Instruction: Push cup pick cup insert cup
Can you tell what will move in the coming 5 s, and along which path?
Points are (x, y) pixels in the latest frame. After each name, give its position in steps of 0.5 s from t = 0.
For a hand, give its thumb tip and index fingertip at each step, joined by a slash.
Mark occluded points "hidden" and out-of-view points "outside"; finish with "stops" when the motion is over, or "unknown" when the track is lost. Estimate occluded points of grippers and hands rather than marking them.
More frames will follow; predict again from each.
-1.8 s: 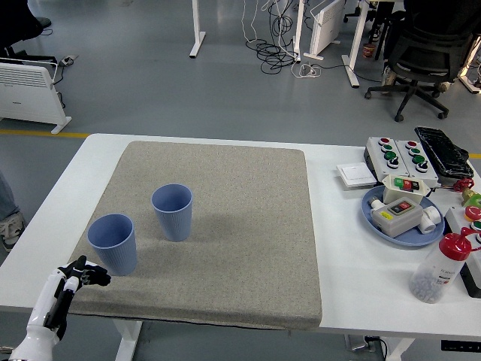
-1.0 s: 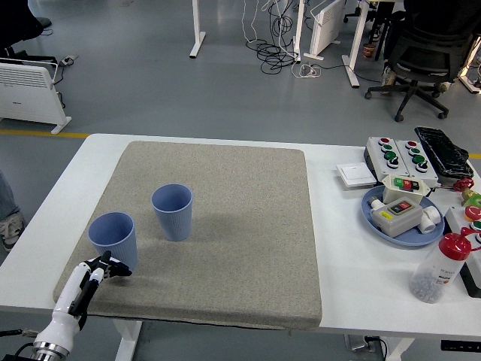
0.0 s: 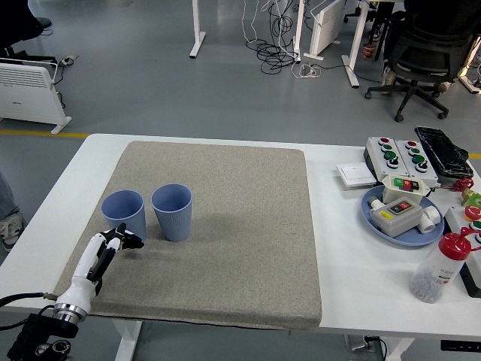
blue ribbed cup: (125, 218) (127, 208) (126, 198) (125, 192) (125, 189) stops
blue ribbed cup: (173, 211) (173, 211) (173, 211) (173, 211) (173, 211) (173, 211) (173, 211) (173, 211) (173, 211) (175, 204) (158, 144)
white and black robot hand: (123, 225)/(140, 240) (132, 212)/(147, 226) (124, 201)/(141, 214) (121, 192)/(138, 205) (101, 181)/(120, 192) (96, 127)/(118, 140) (192, 184)/(192, 142) (191, 228)/(199, 172) (180, 227)/(195, 180) (181, 218)/(193, 178) (165, 159)/(176, 117)

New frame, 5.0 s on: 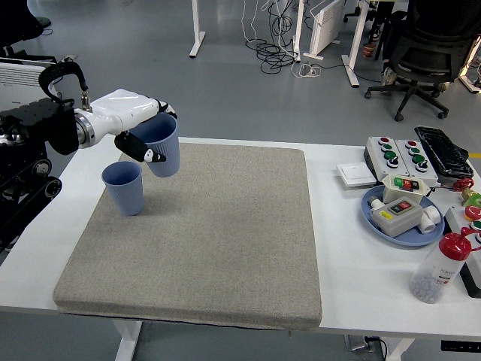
blue ribbed cup: (158, 144) (118, 131) (118, 145) (118, 156) (120, 168) (122, 181) stops
white and black robot hand: (165, 159)/(176, 117) (127, 143)/(132, 103) (127, 156)/(131, 117) (127, 166)/(131, 128) (132, 171)/(134, 128) (147, 150)/(137, 95) (103, 98)/(110, 82) (34, 130)/(60, 128) (26, 183)/(58, 178) (40, 196)/(69, 193) (39, 199)/(63, 196)

